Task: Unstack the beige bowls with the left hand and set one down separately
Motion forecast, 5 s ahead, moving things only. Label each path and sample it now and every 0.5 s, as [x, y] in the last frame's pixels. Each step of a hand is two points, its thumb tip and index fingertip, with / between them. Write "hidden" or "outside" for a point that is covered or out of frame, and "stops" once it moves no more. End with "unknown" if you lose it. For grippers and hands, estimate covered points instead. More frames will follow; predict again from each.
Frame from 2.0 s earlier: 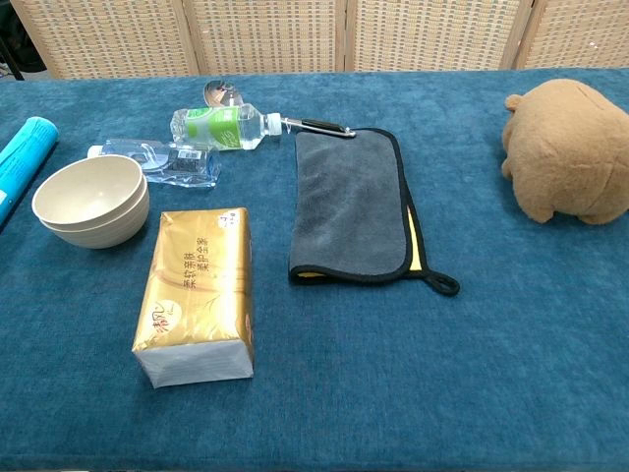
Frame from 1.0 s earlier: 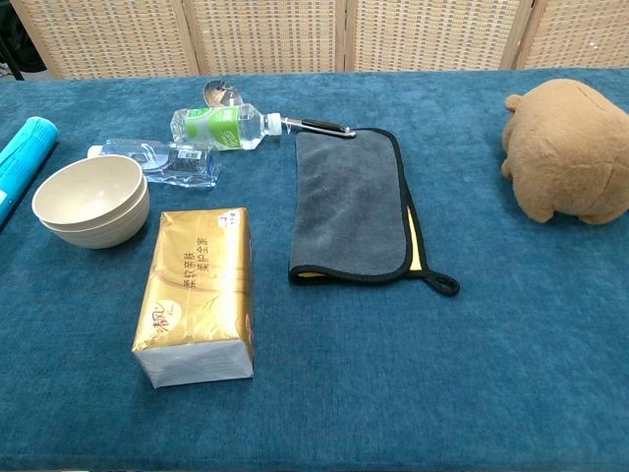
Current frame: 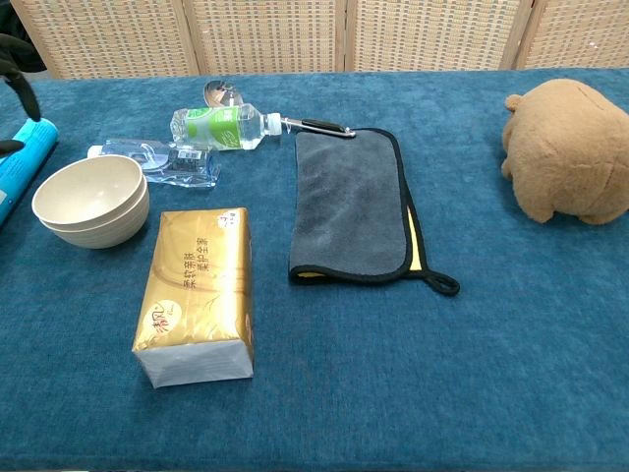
left hand: [23, 145]/[37, 119] [58, 182]/[74, 156] [60, 210]/[77, 184] [49, 223]/[65, 198] [42, 227]/[58, 203] [40, 230]/[55, 205] [45, 230]/[59, 207] [51, 229]/[64, 206] [52, 226]/[66, 206] [53, 223]/[64, 207] [53, 221]/[57, 211]

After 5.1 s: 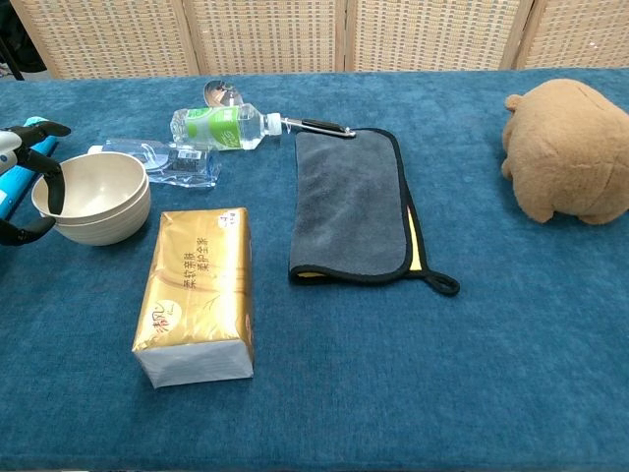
beige bowl: [90, 193] [88, 166] [86, 129] [65, 115] [51, 103] [47, 85] [46, 78] [65, 75] [85, 88] [85, 109] [85, 119]
left hand: [53, 220]/[55, 212] [51, 194]/[53, 186] [49, 157]/[51, 148] [26, 142]/[27, 134] [13, 129]/[14, 121] [14, 108]/[14, 100] [17, 97]/[18, 89] [41, 93]/[42, 85] [64, 105]/[65, 97] [67, 125]/[67, 118] [66, 134]/[72, 105]

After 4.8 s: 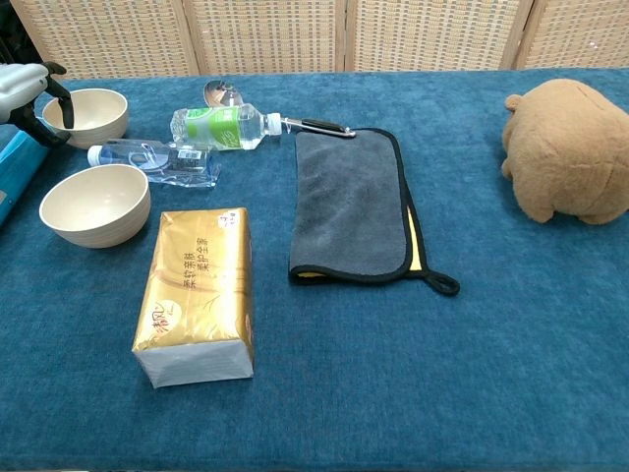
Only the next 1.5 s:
left hand: [69, 135]/[69, 128] [63, 134]/[75, 80] [12, 85]/[0, 34] outside

